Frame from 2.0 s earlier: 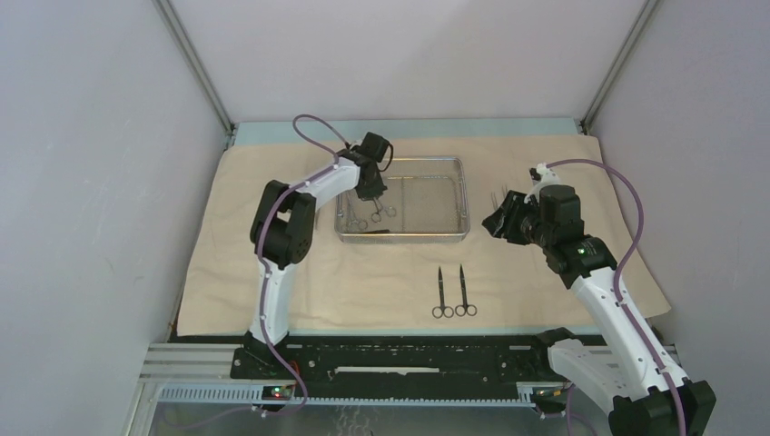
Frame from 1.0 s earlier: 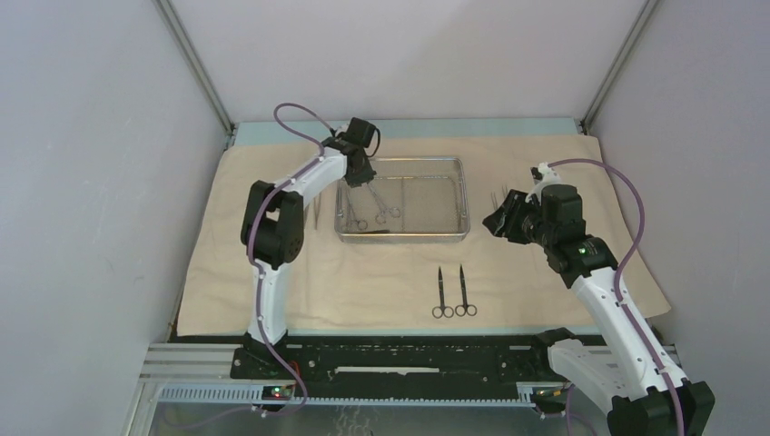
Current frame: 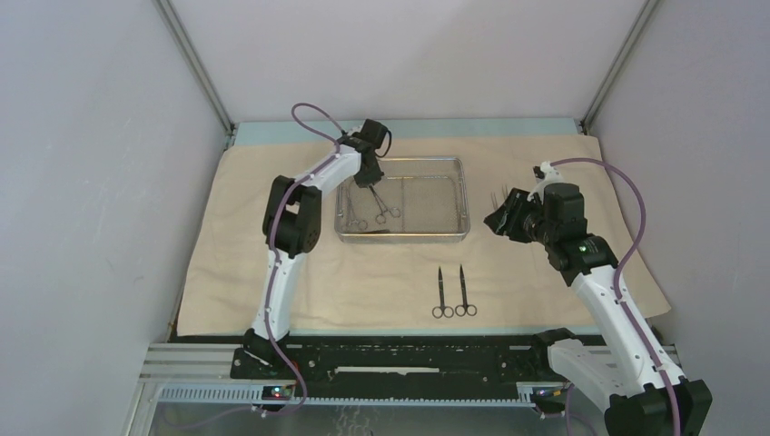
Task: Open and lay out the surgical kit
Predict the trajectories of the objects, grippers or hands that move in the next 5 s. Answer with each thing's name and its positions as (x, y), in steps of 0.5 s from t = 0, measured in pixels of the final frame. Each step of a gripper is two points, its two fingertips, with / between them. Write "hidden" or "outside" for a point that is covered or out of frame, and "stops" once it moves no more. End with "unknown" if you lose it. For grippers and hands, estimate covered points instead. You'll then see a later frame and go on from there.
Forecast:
robot's left gripper: (367, 185)/(372, 184) (368, 185)/(371, 184) (370, 185)/(371, 184) (377, 182)/(378, 182) (379, 176)/(379, 176) (381, 181)/(381, 181) (383, 184)/(385, 184) (381, 192)/(385, 191) (383, 192)/(383, 192) (386, 190)/(386, 190) (389, 186)/(389, 186)
robot's right gripper: (487, 220)/(500, 223) (487, 218)/(500, 221) (488, 218)/(501, 221) (488, 217)/(501, 221) (483, 215)/(497, 218) (425, 205)/(436, 204) (411, 185)/(420, 185) (414, 189)/(424, 189) (412, 189)/(421, 190) (397, 194)/(405, 194) (391, 196)/(399, 197)

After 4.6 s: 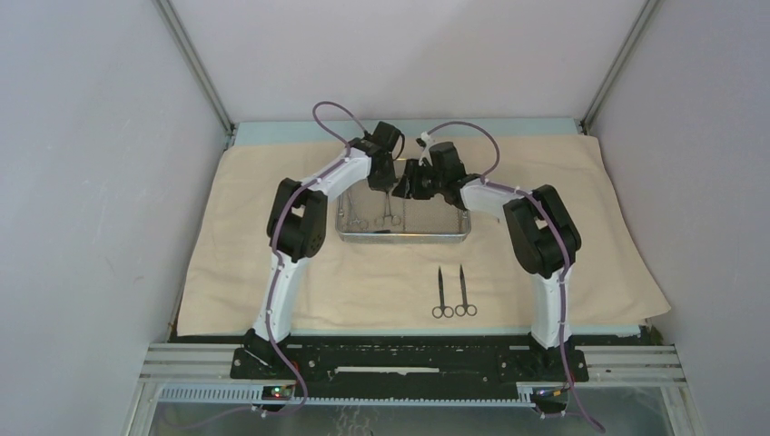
robot's left gripper: (387, 189)/(387, 189) (389, 186)/(389, 186) (381, 193)/(383, 192) (361, 188)/(364, 186) (357, 209)/(360, 208) (359, 205)/(364, 203) (366, 217)/(372, 215) stops
robot's right gripper: (394, 193)/(402, 193) (390, 198)/(398, 198) (395, 211)/(404, 212) (387, 182)/(397, 183) (388, 190)/(394, 190) (390, 191)/(390, 191) (389, 190)/(389, 190) (391, 190)/(391, 190) (390, 186)/(390, 186) (389, 182)/(394, 182) (388, 189)/(393, 188)

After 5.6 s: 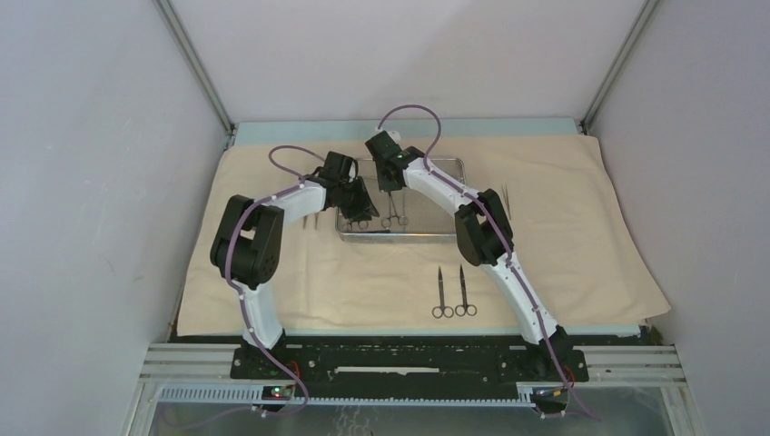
silver ring-handled forceps: (391, 204) (391, 204) (392, 203) (394, 202) (396, 201) (398, 199) (397, 194) (390, 191) (385, 226) (389, 267) (390, 280)
robot's left gripper: (371, 217)/(377, 214) (374, 213)/(381, 209) (374, 214)/(382, 209) (384, 218)/(392, 213) (390, 217)/(396, 213) (398, 210)/(398, 210) (395, 208)/(395, 208) (388, 190)/(388, 190) (377, 237)/(377, 237) (382, 290)/(382, 290) (385, 290)/(385, 290)
robot's right gripper: (390, 189)/(390, 189) (391, 188)/(391, 188) (393, 188)/(393, 188) (394, 188)/(394, 188) (394, 188)/(394, 188) (396, 187)/(396, 187) (393, 165)/(407, 168) (413, 158)/(429, 161) (424, 171)/(442, 174) (425, 174)/(447, 177) (425, 173)/(448, 176)

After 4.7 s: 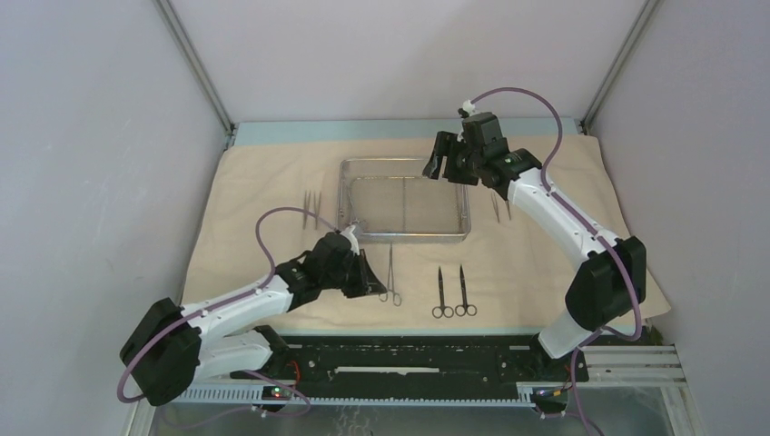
robot's left gripper: (384, 289)/(384, 289) (384, 293)/(384, 293) (384, 296)/(384, 296) (380, 298)/(381, 298) (369, 300)/(375, 298) (358, 281)/(368, 278) (348, 204)/(361, 201) (350, 194)/(361, 192) (348, 202)/(359, 200) (351, 202)/(360, 199) (360, 202)/(368, 200)

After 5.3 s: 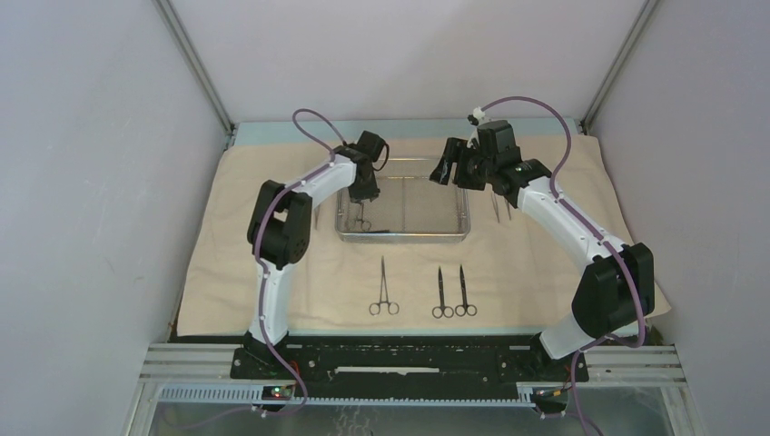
robot's left gripper: (361, 201)/(369, 199) (359, 197)/(367, 196) (364, 199)/(367, 198) (369, 193)/(369, 193) (371, 193)/(371, 193) (372, 192)/(372, 192) (373, 192)/(373, 192) (374, 191)/(374, 191) (371, 191)/(373, 190) (367, 196)/(372, 195) (371, 198)/(375, 197)
robot's right gripper: (433, 177)/(454, 180) (433, 177)/(454, 180) (433, 177)/(454, 180) (433, 176)/(454, 179) (412, 188)/(430, 190) (392, 212)/(406, 213) (383, 215)/(394, 217) (379, 216)/(388, 218) (379, 215)/(387, 217) (383, 206)/(391, 209) (384, 206)/(392, 209)

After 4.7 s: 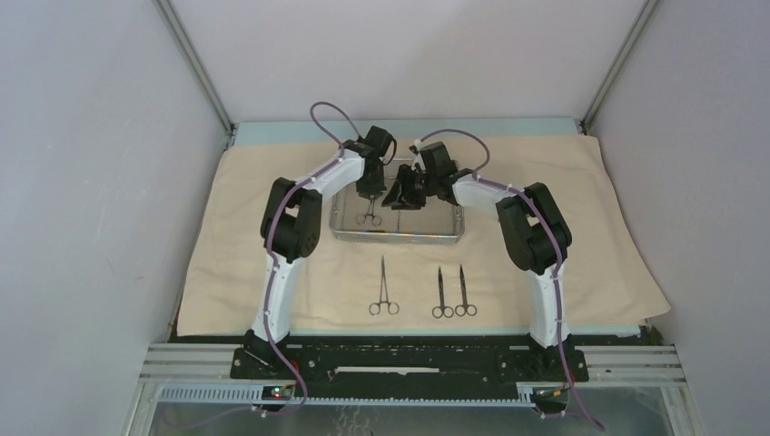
silver ring-handled forceps: (372, 201) (372, 201) (374, 201) (379, 199) (381, 198) (381, 198) (377, 213) (370, 242) (358, 271) (353, 283) (355, 289)
robot's left gripper: (370, 197)/(375, 197) (372, 198)/(374, 198) (374, 198)/(375, 198) (382, 197)/(382, 197) (384, 194)/(384, 194) (366, 172)/(379, 168) (343, 185)/(362, 180) (331, 201)/(352, 195) (333, 205)/(354, 200) stops
robot's right gripper: (383, 204)/(391, 207) (385, 206)/(392, 209) (384, 207)/(392, 209) (384, 214)/(392, 216) (386, 216)/(386, 216) (390, 203)/(390, 203) (389, 198)/(389, 198) (374, 275)/(374, 275) (358, 296)/(358, 296) (359, 299)/(359, 299) (360, 303)/(360, 303)

